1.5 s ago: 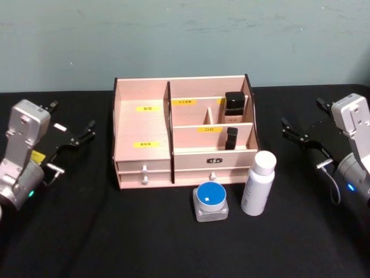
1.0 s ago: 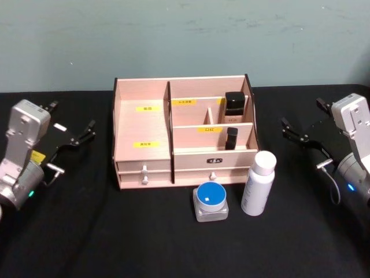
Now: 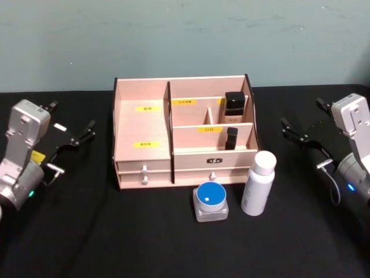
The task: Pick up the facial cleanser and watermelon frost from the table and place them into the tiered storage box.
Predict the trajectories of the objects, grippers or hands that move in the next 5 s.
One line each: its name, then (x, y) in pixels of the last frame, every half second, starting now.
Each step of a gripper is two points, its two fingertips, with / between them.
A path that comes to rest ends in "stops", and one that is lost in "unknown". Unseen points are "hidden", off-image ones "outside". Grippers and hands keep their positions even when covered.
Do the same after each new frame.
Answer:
robot's right gripper: (286, 121)/(319, 102) (292, 114)/(327, 95) (290, 123)/(326, 101) (285, 156)/(319, 130) (276, 174)/(308, 149) (265, 189)/(294, 166) (259, 193)/(287, 170) (253, 189)/(282, 167) (247, 183)/(275, 162) (242, 181)/(270, 160) (243, 180)/(270, 159)

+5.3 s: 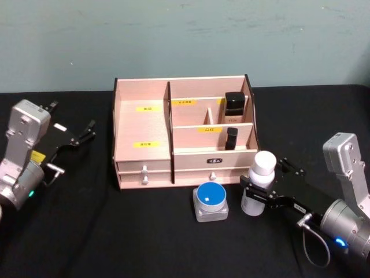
white facial cleanser bottle: (258, 184) (261, 181) (258, 179) (239, 148) (224, 118) (211, 93) (205, 87) (201, 87) (197, 87) (194, 93) (195, 100)
robot's right gripper: (243, 179)/(269, 159) (248, 175)/(264, 163) (245, 174)/(261, 161) (225, 142)/(241, 127) (204, 110)/(220, 94) (196, 87)/(212, 72) (190, 83)/(206, 68) (184, 82)/(200, 68) (183, 83)/(199, 69) (180, 89)/(195, 75) (181, 96)/(196, 83)

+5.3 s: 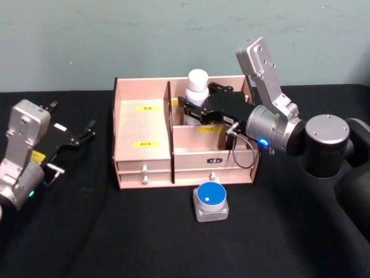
robot's right gripper: (182, 100)/(197, 87) (182, 101)/(197, 88) (182, 101)/(197, 88) (179, 104)/(201, 85) (180, 98)/(206, 76) (189, 107)/(216, 80) (206, 163)/(233, 135) (216, 206)/(243, 177) (221, 213)/(247, 186) (208, 217)/(233, 190) (206, 215)/(230, 188)

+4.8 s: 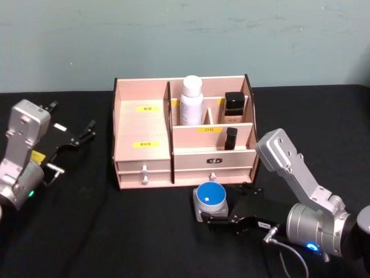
clear jar with blue lid: (210, 202) (210, 202) (210, 202) (210, 202) (210, 202) (210, 202) (210, 202) (210, 203) (205, 198) (201, 193) (184, 167)
robot's right gripper: (206, 216)/(230, 189) (207, 212)/(231, 186) (203, 210)/(227, 184) (200, 210)/(224, 184) (198, 211)/(221, 185) (199, 211)/(222, 185) (199, 211)/(222, 184) (200, 209)/(220, 186) (202, 207)/(219, 188) (197, 203)/(214, 183) (177, 171)/(194, 149)

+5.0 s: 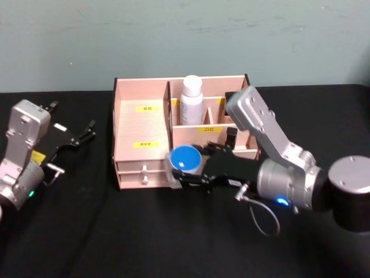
clear jar with blue lid: (184, 167) (158, 135) (148, 121) (146, 121) (145, 120) (146, 125) (145, 127) stops
robot's right gripper: (177, 171)/(194, 149) (151, 138)/(168, 117) (141, 124)/(158, 105) (137, 113)/(155, 96) (136, 120)/(154, 103) (138, 127)/(156, 111) (136, 129)/(158, 109) (138, 111)/(163, 86) (183, 73)/(217, 48) (253, 65)/(293, 51) (280, 80)/(320, 71)

